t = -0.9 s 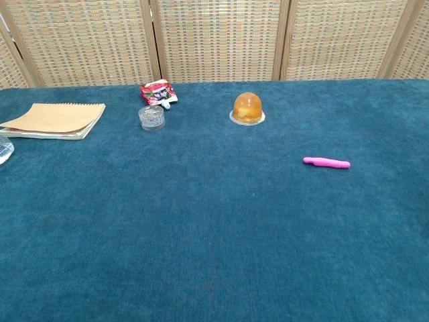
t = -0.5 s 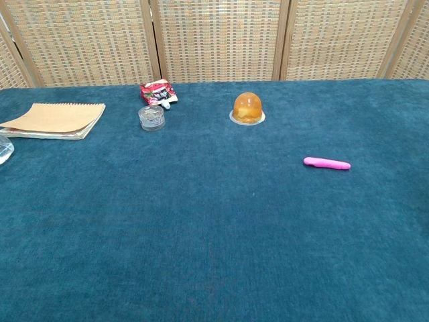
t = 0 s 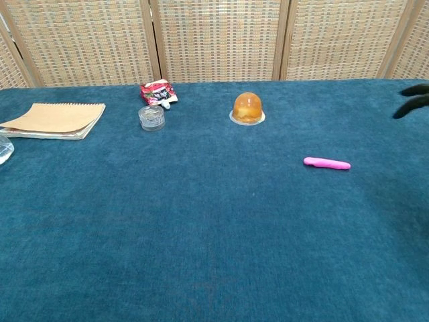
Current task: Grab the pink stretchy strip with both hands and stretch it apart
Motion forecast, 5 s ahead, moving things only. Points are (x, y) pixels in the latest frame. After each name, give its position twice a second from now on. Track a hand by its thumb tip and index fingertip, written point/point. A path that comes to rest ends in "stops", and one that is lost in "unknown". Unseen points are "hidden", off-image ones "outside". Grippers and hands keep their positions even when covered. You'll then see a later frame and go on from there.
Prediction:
pink stretchy strip: (327, 163) (327, 163) (327, 163) (327, 163) (328, 164) (329, 165) (327, 159) (309, 145) (274, 127) (251, 123) (237, 127)
left robot hand: outside outside outside outside outside outside outside outside (71, 132)/(98, 78) (142, 128)/(156, 93) (201, 129)/(209, 105)
right robot hand: (428, 144)/(395, 117) (361, 156)/(347, 137) (342, 169)/(335, 155) (337, 168)/(331, 158) (338, 168)/(333, 160) (338, 169)/(334, 162) (336, 162)/(332, 156) (319, 147)/(314, 141) (288, 129)/(283, 124) (265, 127)/(262, 121) (251, 130)/(249, 124)

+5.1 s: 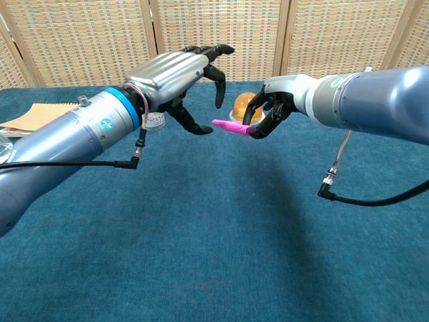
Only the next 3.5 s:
pink stretchy strip: (234, 127) (239, 127) (242, 130) (244, 131) (244, 126) (247, 113) (243, 89) (359, 139)
left robot hand: (212, 129)/(219, 107) (228, 134)/(231, 117) (231, 134)/(232, 121) (235, 134)/(233, 125) (228, 127)/(224, 120) (198, 105)/(192, 99) (131, 52)/(121, 46) (26, 4)/(19, 0)
right robot hand: (249, 131)/(246, 125) (253, 131)/(251, 125) (257, 134)/(254, 128) (259, 134)/(255, 128) (264, 130)/(261, 125) (290, 122)/(286, 119) (336, 121)/(331, 117) (402, 113)/(395, 110)

